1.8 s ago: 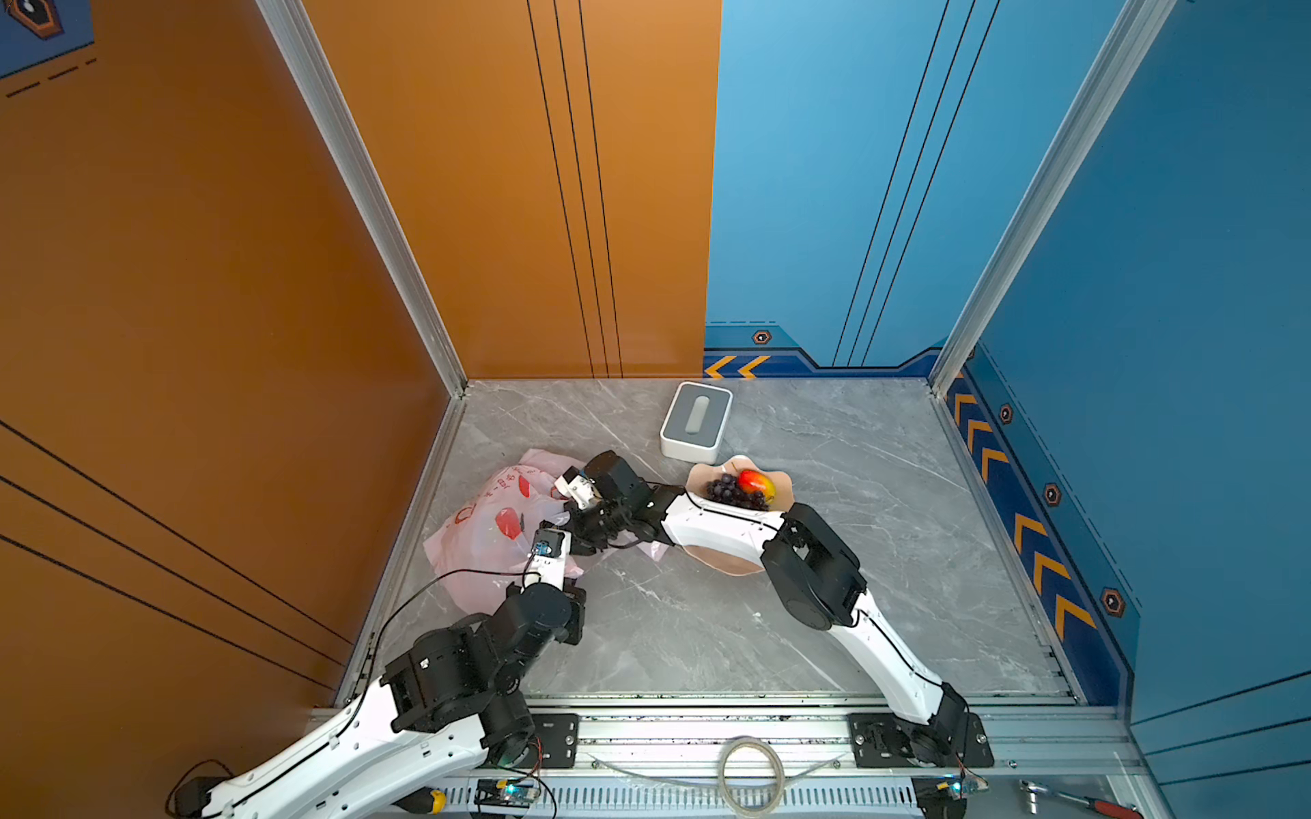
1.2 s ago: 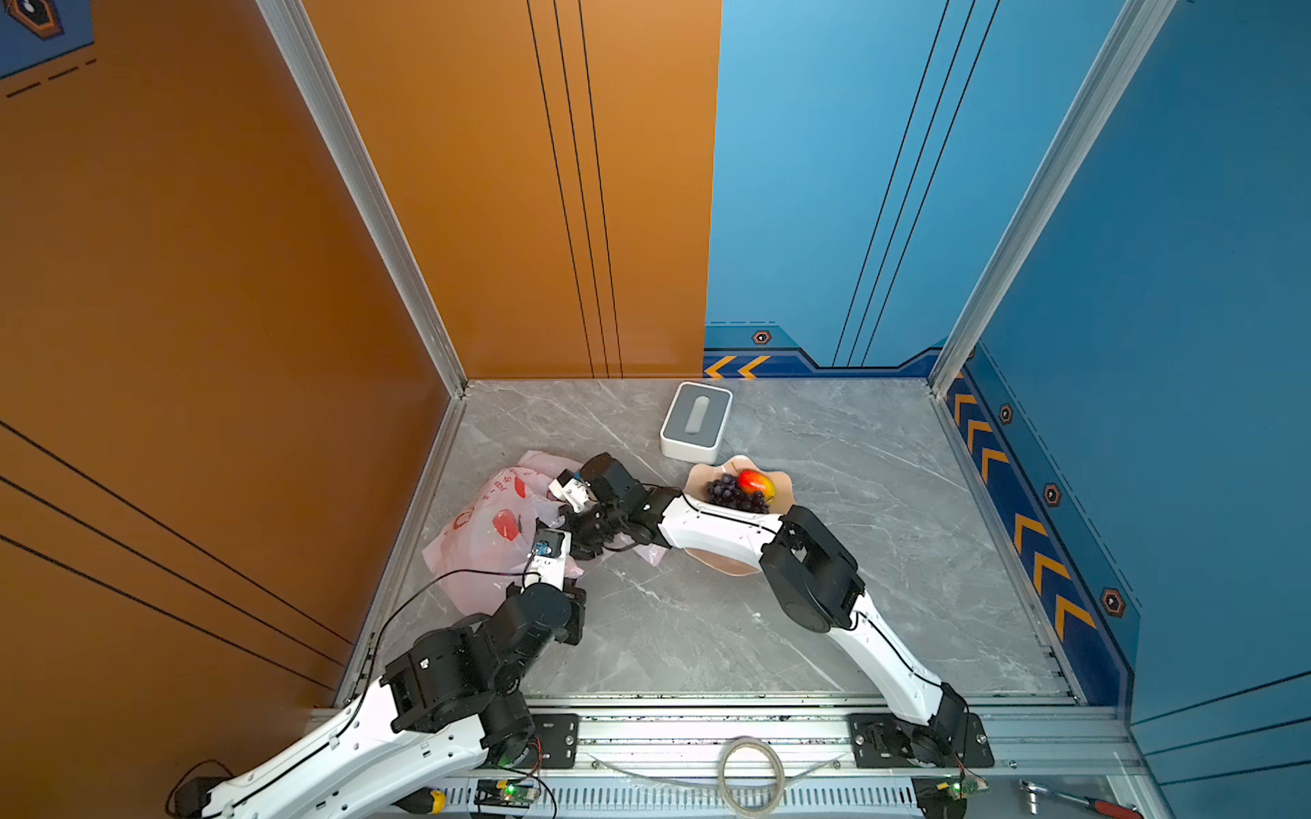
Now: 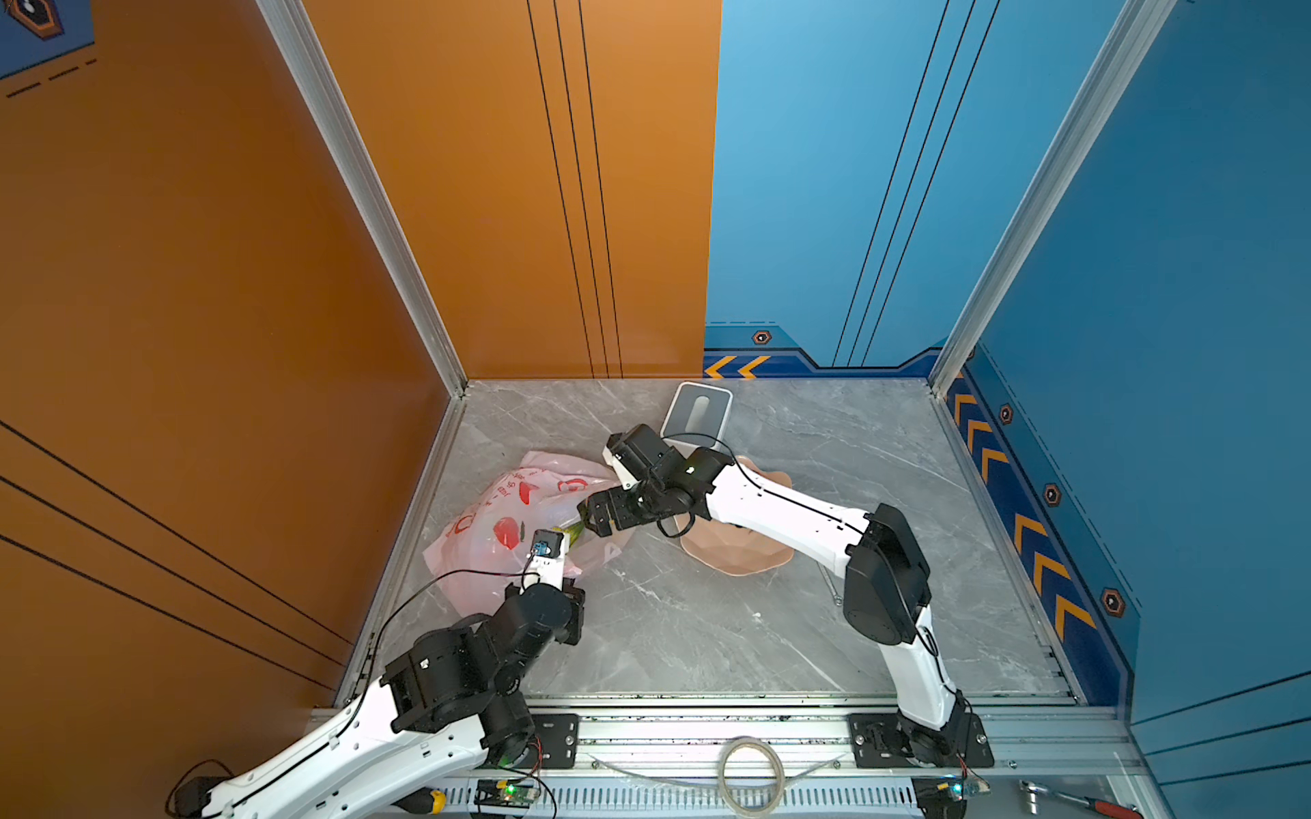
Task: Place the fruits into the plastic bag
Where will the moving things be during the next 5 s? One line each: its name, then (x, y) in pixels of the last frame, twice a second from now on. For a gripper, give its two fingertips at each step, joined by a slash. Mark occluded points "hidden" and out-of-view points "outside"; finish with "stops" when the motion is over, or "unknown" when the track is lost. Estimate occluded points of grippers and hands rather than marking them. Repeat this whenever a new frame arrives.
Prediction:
robot's right gripper: (588, 522)/(635, 509) (608, 514)/(657, 495) (758, 466)/(811, 465) (783, 482)/(834, 490) (753, 489)/(802, 492) (711, 502)/(756, 489) (707, 518)/(749, 494) (713, 518)/(755, 493) (714, 525)/(755, 501) (713, 544)/(754, 521) (709, 530)/(751, 510)

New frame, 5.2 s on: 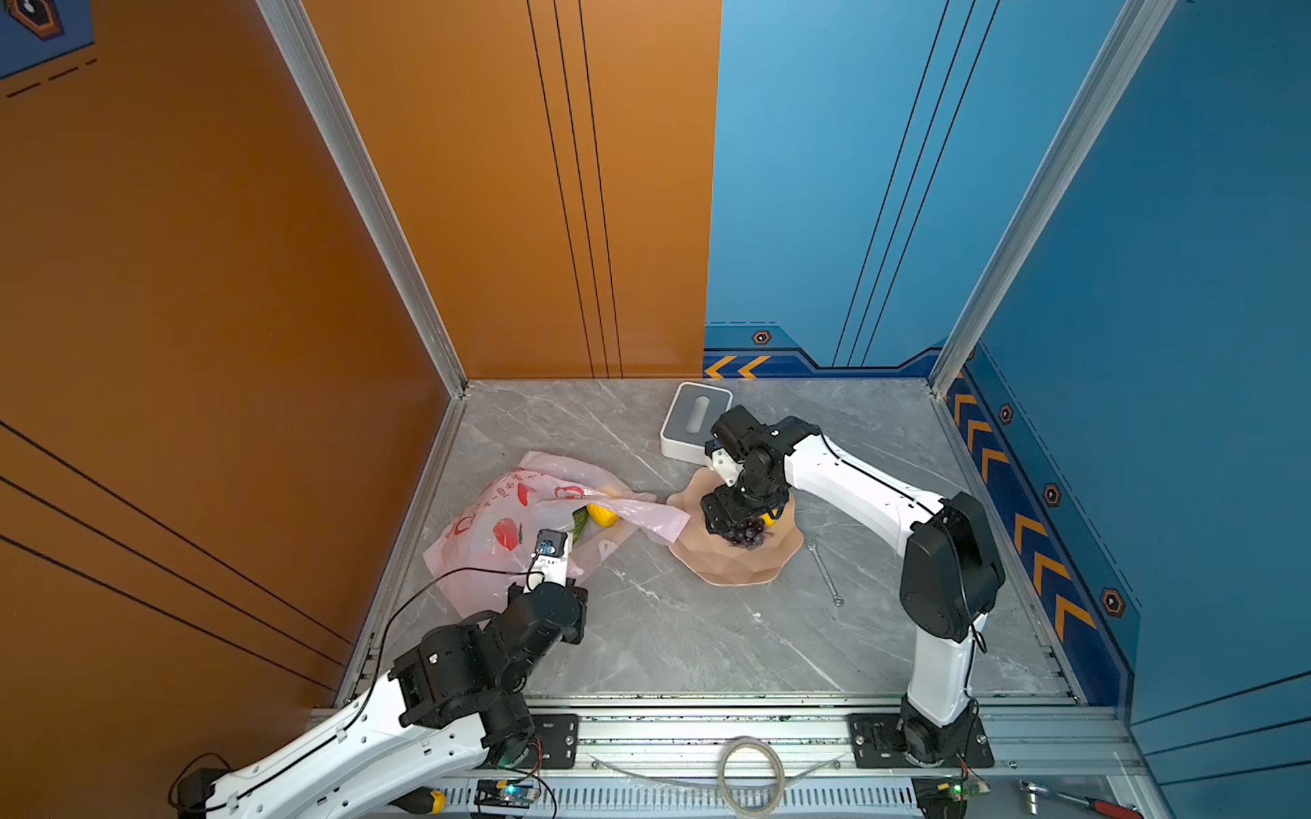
dark purple grape bunch: (737, 522) (740, 522) (739, 522) (735, 521) (735, 516) (732, 503) (735, 483) (733, 468) (687, 491) (634, 531) (598, 550)
red and yellow mango: (764, 510) (766, 508) (766, 508) (764, 510) (760, 512) hidden (735, 527) (735, 524) (735, 524) (735, 524) hidden
robot's right gripper: (712, 529)/(753, 509) (712, 535)/(749, 516) (710, 542)/(743, 523) (720, 535)/(738, 524) (723, 524)/(734, 522) (720, 509)/(729, 510) (721, 486)/(728, 489) (725, 464)/(731, 467) (677, 499)/(681, 499) (622, 544)/(627, 543) (588, 561)/(594, 560)

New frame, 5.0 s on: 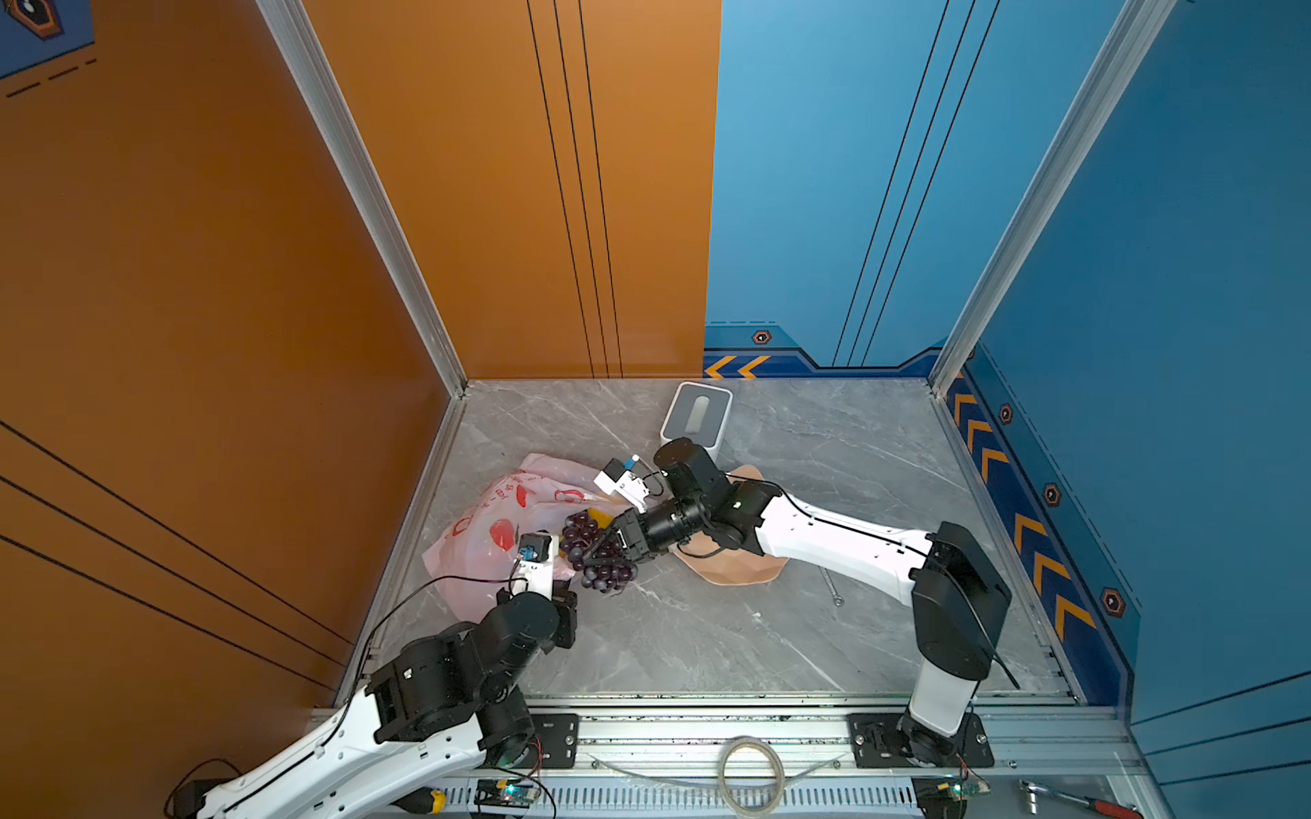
dark purple grape bunch: (596, 551) (586, 555) (582, 538) (566, 532) (552, 552) stops
robot's right gripper: (586, 560)/(592, 560) (573, 564)/(580, 566) (557, 538)/(564, 542) (537, 519)/(544, 525) (519, 567)/(527, 571) (523, 550)/(539, 553) (518, 548)/(544, 551) (543, 547)/(574, 543) (589, 525)/(621, 513) (589, 500)/(623, 488) (616, 490)/(651, 477)

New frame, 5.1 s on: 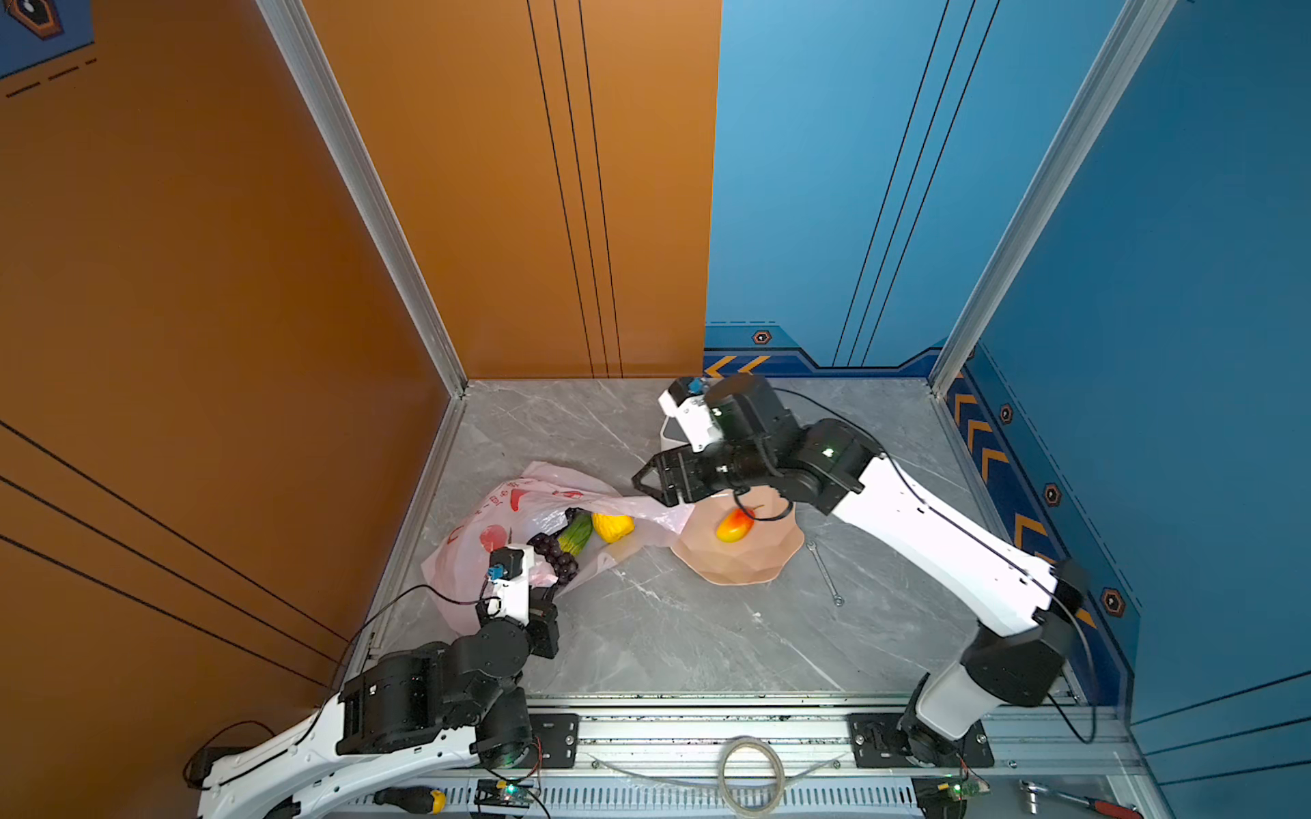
robot's right gripper: (639, 481)/(676, 468) (757, 477)/(806, 483) (732, 496)/(780, 505) (715, 499)/(762, 512) (713, 511)/(760, 524) (707, 511)/(753, 524) (710, 516)/(750, 526) (718, 511)/(752, 515) (719, 521)/(749, 523) (723, 522)/(745, 523) (722, 505)/(745, 506)

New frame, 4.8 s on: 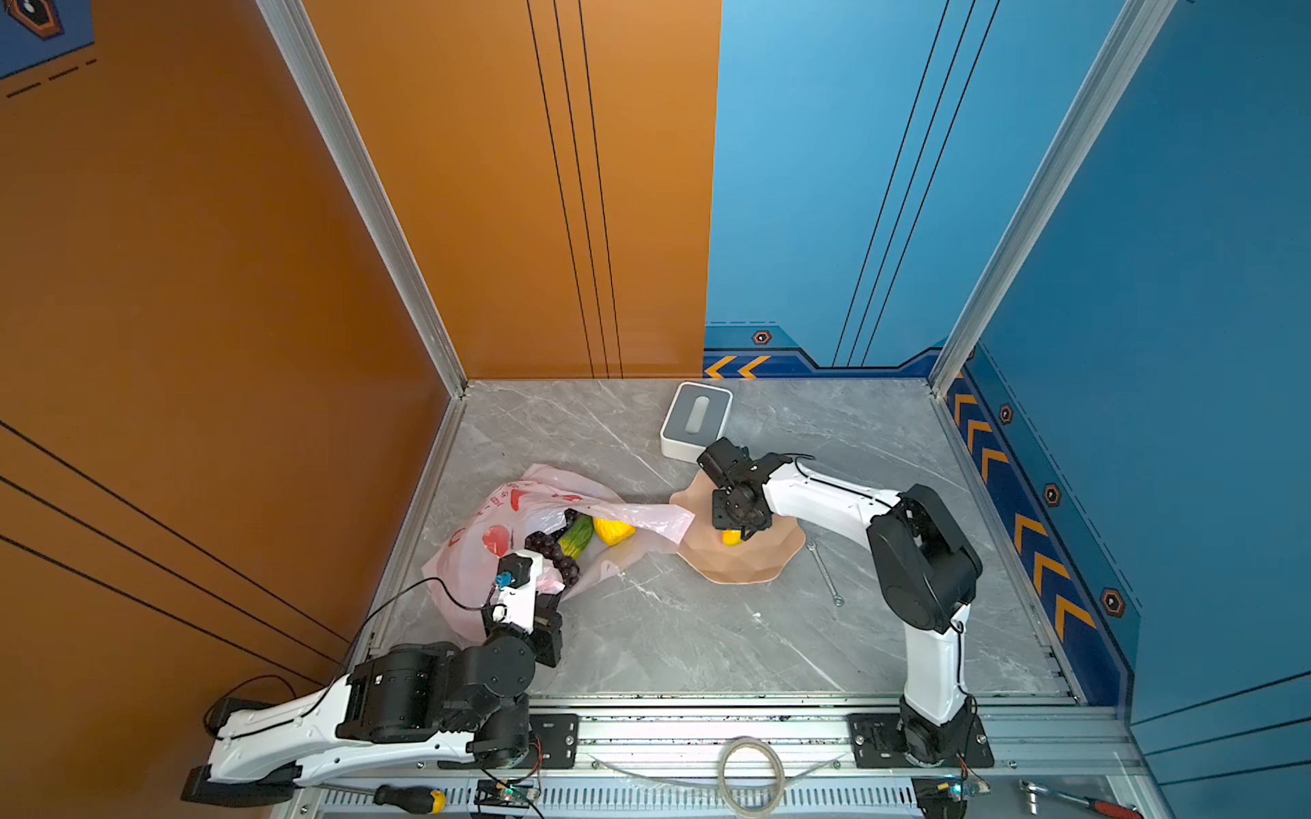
red and yellow mango: (731, 526) (731, 508) (733, 500) (727, 489) (717, 481) (654, 513) (617, 545) (599, 565) (588, 555) (586, 544) (582, 534)
robot's right gripper: (724, 518)/(746, 519) (721, 496)/(743, 499) (722, 487)/(742, 494) (714, 478)/(731, 486) (702, 468)/(716, 477) (645, 491)/(658, 497) (585, 549)/(601, 550) (577, 562)/(594, 563) (569, 546)/(588, 548) (568, 530)/(588, 532) (563, 521)/(583, 523)

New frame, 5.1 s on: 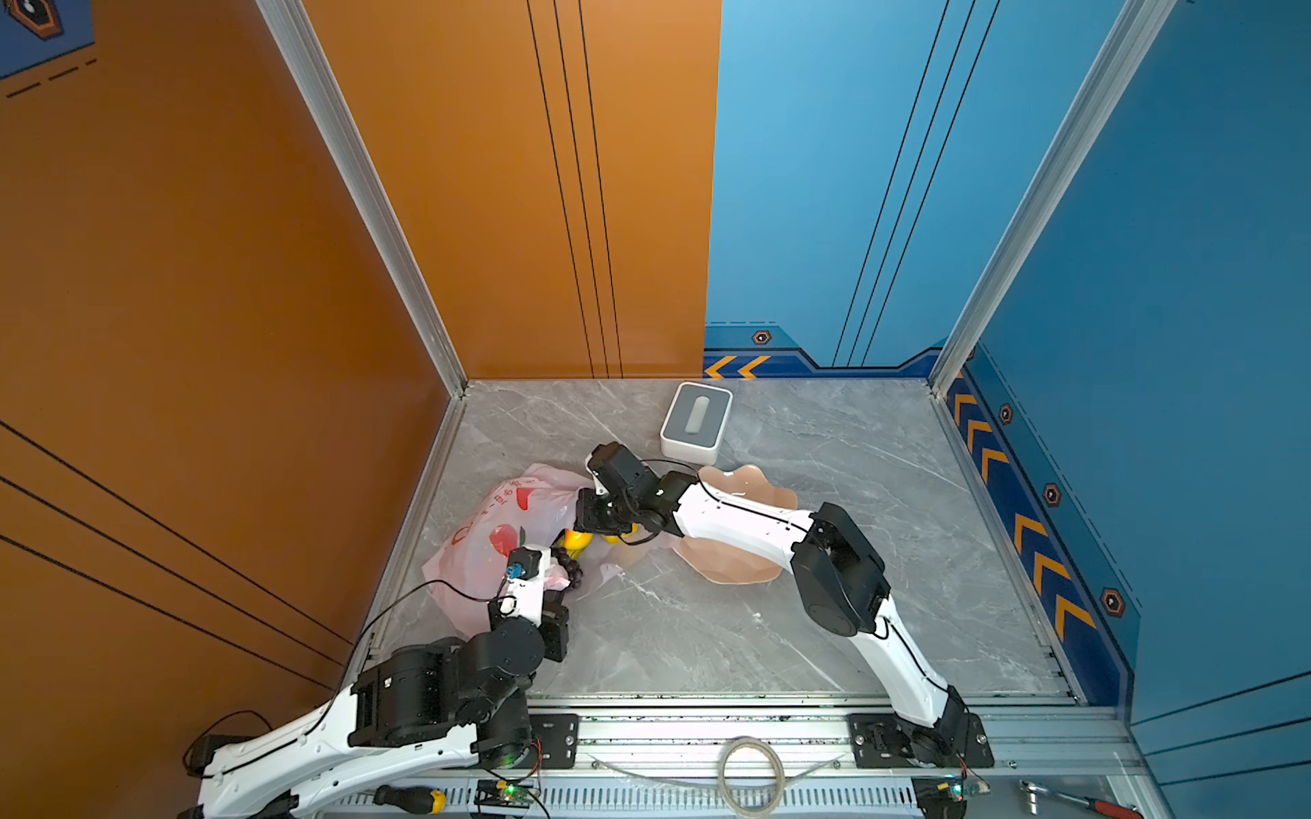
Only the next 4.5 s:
red and yellow mango: (582, 532) (574, 536) (555, 536) hidden hidden hidden hidden hidden hidden hidden
robot's right gripper: (562, 519)/(583, 522) (545, 522)/(574, 525) (517, 529)/(550, 533) (504, 528)/(534, 534) (519, 536)/(552, 539) (546, 542)/(582, 537) (568, 550)/(606, 540) (613, 549)/(655, 533) (677, 522)/(722, 499) (644, 549)/(681, 518)

